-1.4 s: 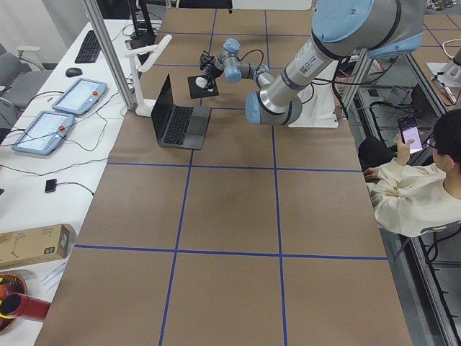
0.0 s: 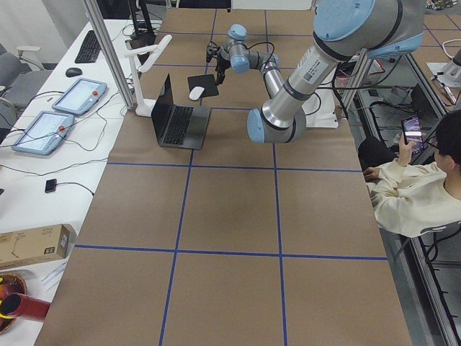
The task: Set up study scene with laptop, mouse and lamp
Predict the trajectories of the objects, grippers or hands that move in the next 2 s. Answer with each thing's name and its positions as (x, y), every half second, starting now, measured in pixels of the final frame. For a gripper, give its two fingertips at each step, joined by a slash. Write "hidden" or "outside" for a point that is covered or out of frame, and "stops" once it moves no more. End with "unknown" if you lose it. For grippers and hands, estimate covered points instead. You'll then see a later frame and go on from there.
robot's left gripper: (216, 86)/(217, 73) (212, 104)/(213, 91) (200, 132)/(203, 118) (183, 165)/(188, 149) (159, 205)/(168, 184)

